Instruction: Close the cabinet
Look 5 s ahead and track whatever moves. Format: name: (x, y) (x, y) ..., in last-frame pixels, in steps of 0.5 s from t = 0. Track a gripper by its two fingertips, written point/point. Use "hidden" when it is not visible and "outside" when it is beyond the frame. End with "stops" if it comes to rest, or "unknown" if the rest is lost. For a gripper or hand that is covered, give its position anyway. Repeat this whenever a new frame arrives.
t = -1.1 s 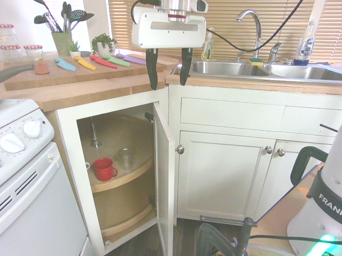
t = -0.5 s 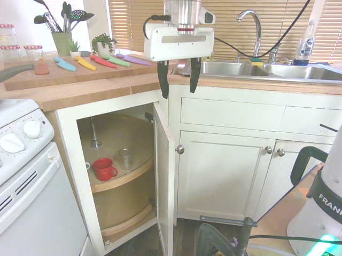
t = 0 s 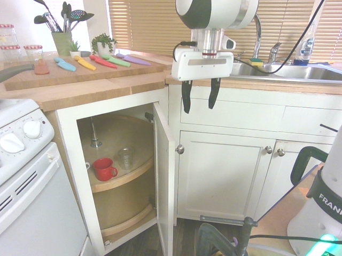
white cabinet door with silver knob: (165, 181) (165, 181) (165, 181) (165, 181) (165, 181) (165, 181) (165, 181) (164, 182) (158, 183) (146, 183) (134, 179)
robot gripper: (187, 113)/(211, 109) (183, 125)/(205, 122) (181, 129)/(201, 125) (179, 132)/(197, 127) (178, 135)/(193, 130) (181, 135)/(189, 133) (181, 136)/(185, 135) (176, 137)/(180, 136) (166, 138)/(169, 137) (149, 138)/(152, 137) (128, 132)/(132, 131)

